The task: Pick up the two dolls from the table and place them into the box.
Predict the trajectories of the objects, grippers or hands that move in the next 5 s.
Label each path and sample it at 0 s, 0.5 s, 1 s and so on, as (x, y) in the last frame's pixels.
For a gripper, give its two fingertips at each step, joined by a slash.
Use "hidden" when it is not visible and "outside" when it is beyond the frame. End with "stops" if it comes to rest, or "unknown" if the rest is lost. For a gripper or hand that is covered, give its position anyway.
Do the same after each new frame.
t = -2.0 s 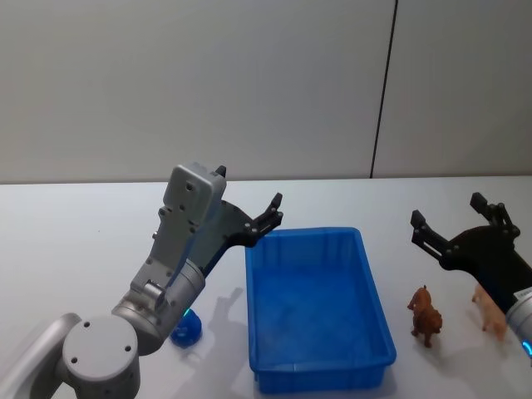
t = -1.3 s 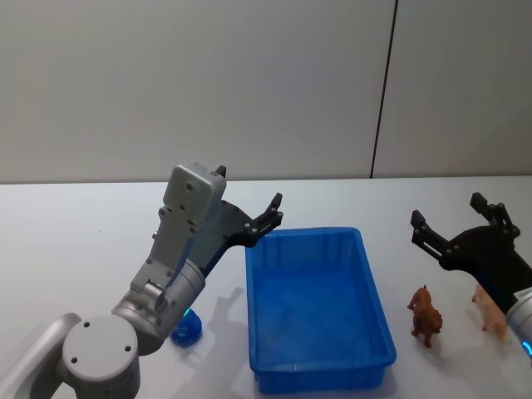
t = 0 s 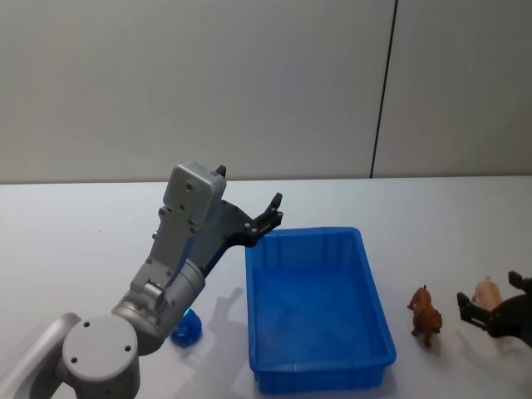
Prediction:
pink toy pig: (490, 308) (490, 308) (488, 307) (485, 297) (473, 267) (434, 247) (370, 282) (328, 311) (309, 336) stops
robot's right gripper: (461, 301)/(509, 281) (459, 322)/(505, 302) (459, 326)/(499, 310) (475, 315)/(494, 308) (469, 278)/(487, 270) (428, 247)/(445, 237) (368, 254)/(383, 242) (315, 285)/(339, 261) (326, 286)/(364, 253) (376, 299)/(418, 270) (403, 319)/(446, 292)

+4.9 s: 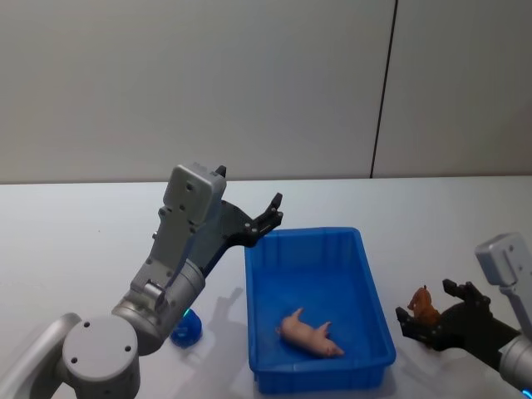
brown toy lion: (426, 315) (426, 315) (428, 310) (412, 311) (385, 317) (358, 323) (346, 326) stops
robot's left gripper: (223, 168)/(276, 195) (223, 168)/(276, 195) (223, 168)/(276, 195) (223, 168)/(276, 195) (223, 168)/(276, 195) (223, 168)/(276, 195) (223, 168)/(276, 195) (223, 168)/(276, 195) (215, 177)/(268, 204) (181, 225)/(233, 249) (164, 268)/(214, 291)
robot's right gripper: (400, 316)/(444, 288) (408, 330)/(449, 305) (420, 330)/(443, 317) (423, 304)/(442, 293) (403, 267)/(422, 254) (352, 270)/(373, 249) (331, 285)/(368, 247) (368, 287)/(407, 251) (387, 291)/(425, 255) (393, 292)/(431, 256) (394, 292)/(433, 256)

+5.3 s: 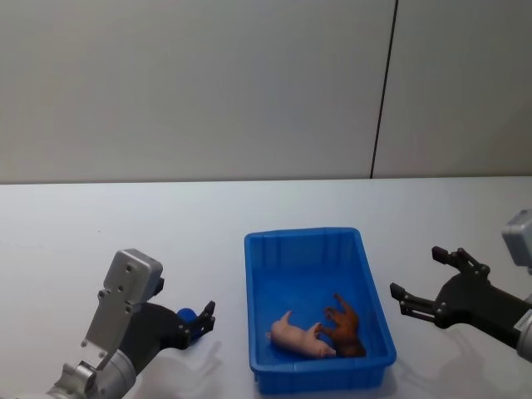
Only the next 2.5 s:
round blue toy: (185, 327) (185, 327) (184, 327) (198, 309) (223, 279) (247, 249)
robot's left gripper: (161, 281)/(209, 305) (161, 293)/(206, 317) (167, 306)/(204, 327) (176, 314)/(199, 329) (192, 280)/(211, 292) (239, 238)/(257, 251)

